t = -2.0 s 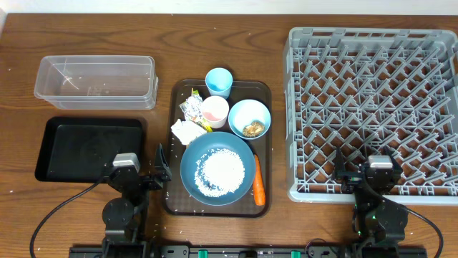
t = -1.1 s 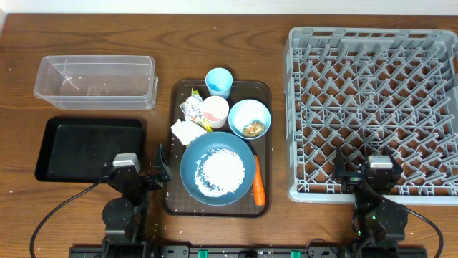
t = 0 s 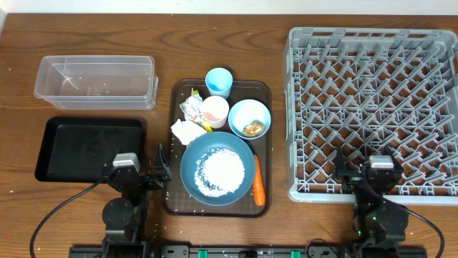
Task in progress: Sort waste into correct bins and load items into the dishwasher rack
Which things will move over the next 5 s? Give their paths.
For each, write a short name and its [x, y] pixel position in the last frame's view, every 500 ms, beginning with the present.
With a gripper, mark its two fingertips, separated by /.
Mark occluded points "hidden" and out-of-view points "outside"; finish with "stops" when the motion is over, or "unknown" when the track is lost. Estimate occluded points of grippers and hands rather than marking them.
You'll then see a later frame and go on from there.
robot's left gripper: [123, 148]/[159, 145] [122, 148]/[159, 145] [113, 141]/[153, 139] [105, 118]/[148, 116] [109, 109]/[152, 109] [155, 133]/[188, 134] [175, 137]/[203, 133] [207, 151]/[230, 157] [218, 162]/[235, 168] [240, 177]/[256, 192] [235, 183]/[249, 197]
robot's right gripper: [340, 146]/[382, 145] [333, 147]/[374, 143] [338, 143]/[382, 139] [345, 127]/[393, 121] [336, 102]/[381, 90] [320, 98]/[359, 83] [313, 108]/[348, 92] [315, 110]/[351, 98] [316, 113]/[351, 102] [317, 115]/[352, 105] [317, 116]/[353, 106]

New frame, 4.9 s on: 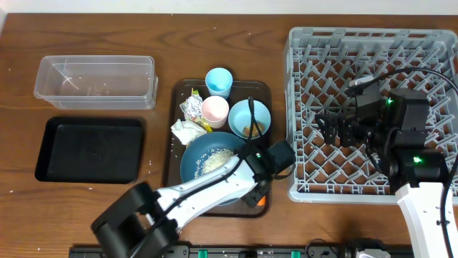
large blue plate: [218, 168] [217, 168] [213, 164] [211, 159] [215, 151] [178, 142] [142, 133] [111, 126] [106, 123] [102, 120] [99, 120]
white rice: [220, 172] [220, 171] [216, 168] [214, 163] [219, 156] [183, 150] [148, 145] [118, 141] [111, 139] [106, 138] [102, 140]
robot's left gripper: [237, 182]/[250, 196] [236, 181]/[248, 192] [242, 183]/[244, 185] [235, 186]/[235, 187] [241, 174]/[242, 175] [222, 151]/[222, 152] [172, 127]/[173, 127] [137, 108]/[138, 108] [124, 101]/[125, 100] [113, 101]/[114, 101] [96, 104]/[96, 104]

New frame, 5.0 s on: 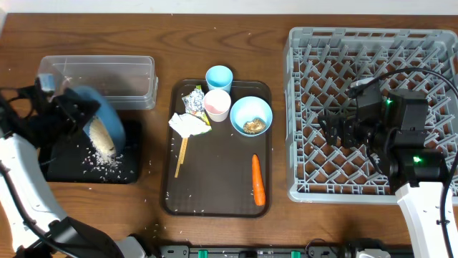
large blue plate: [99, 120] [85, 118] [75, 121] [57, 125] [56, 126] [57, 127] [61, 129] [68, 120] [75, 104] [121, 115] [159, 141]
white rice: [102, 140] [98, 158] [98, 161] [92, 160] [89, 160] stops
robot's left gripper: [96, 104]/[96, 104] [76, 101]/[76, 101] [57, 104]/[57, 103] [39, 110]/[39, 110] [40, 112]/[40, 111] [44, 115]/[44, 114] [44, 114]/[43, 114] [41, 113]/[41, 112] [61, 93]/[61, 93] [126, 92]/[126, 92] [192, 134]/[192, 134]

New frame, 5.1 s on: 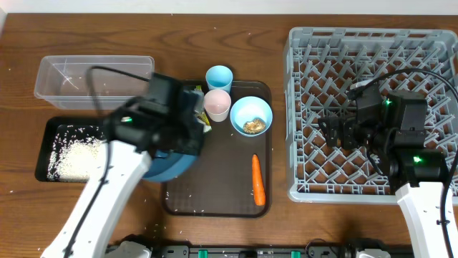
large blue plate: [165, 146] [183, 152] [197, 156] [208, 158] [209, 159] [209, 159] [210, 159] [207, 164] stops
light blue bowl: [251, 116] [251, 116] [251, 116] [251, 116] [251, 116] [251, 116] [251, 116] [246, 116] [241, 102] hidden [99, 130]
brown food scrap: [254, 126] [254, 126] [254, 126] [254, 126] hidden hidden hidden hidden hidden hidden [98, 138]
pink cup: [217, 105] [217, 105] [217, 105] [217, 105] [217, 105] [217, 105] [217, 105] [209, 107] stops
robot's left gripper: [200, 141]/[201, 141] [225, 167]/[226, 168] [232, 167]/[239, 172] [223, 155]/[253, 172] [241, 125]/[264, 149] [247, 124]/[261, 144] [252, 130]/[257, 137] [255, 131]/[256, 131] [260, 111]/[260, 111] [161, 104]/[162, 104] [105, 115]/[106, 115]

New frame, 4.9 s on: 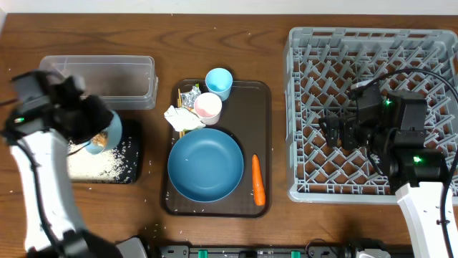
light blue bowl: [102, 132] [89, 120] [92, 124] [85, 117] [136, 84] [186, 94] [226, 101] [225, 92] [235, 100] [244, 117] [246, 121]
brown food scrap: [98, 138] hidden [90, 146] stops
robot's left gripper: [111, 114]/[112, 113] [83, 113]/[82, 113] [80, 116]/[80, 116] [75, 106]/[75, 106] [146, 79]/[146, 79] [225, 98]/[225, 98] [253, 112]/[254, 113] [248, 102]/[249, 102] [257, 107]/[257, 107] [255, 116]/[263, 123] [240, 129]/[257, 142]

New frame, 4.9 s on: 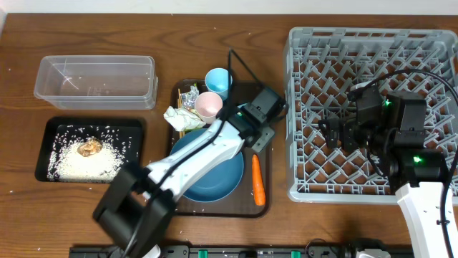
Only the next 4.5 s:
orange carrot: [258, 181] [258, 181] [257, 181] [256, 181] [256, 181] [252, 172] [247, 160] [243, 149] [173, 141] [103, 132]
robot's left gripper: [246, 122]/[262, 136] [238, 167]/[257, 179] [245, 178]/[265, 193] [244, 181]/[266, 197] [246, 182]/[268, 200] [248, 186]/[261, 196] [256, 180]/[262, 185] [241, 155]/[248, 159] [152, 120]/[160, 118] [81, 129]/[87, 124]

